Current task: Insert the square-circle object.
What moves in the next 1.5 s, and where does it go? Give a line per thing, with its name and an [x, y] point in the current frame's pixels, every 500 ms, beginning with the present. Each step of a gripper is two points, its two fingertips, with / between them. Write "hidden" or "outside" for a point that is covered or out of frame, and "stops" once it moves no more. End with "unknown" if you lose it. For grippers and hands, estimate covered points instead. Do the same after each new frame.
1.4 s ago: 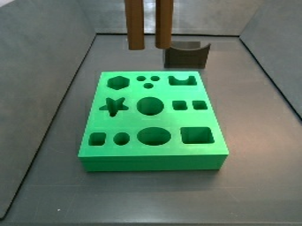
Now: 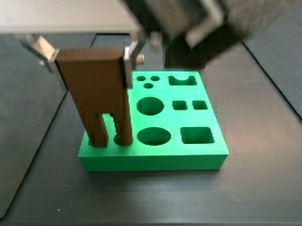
brown square-circle peg: [99, 92] [97, 92] [90, 91] [96, 90]
robot gripper: [66, 90]/[129, 87] [65, 88]/[127, 87] [59, 86]/[120, 87] [65, 85]/[126, 86]

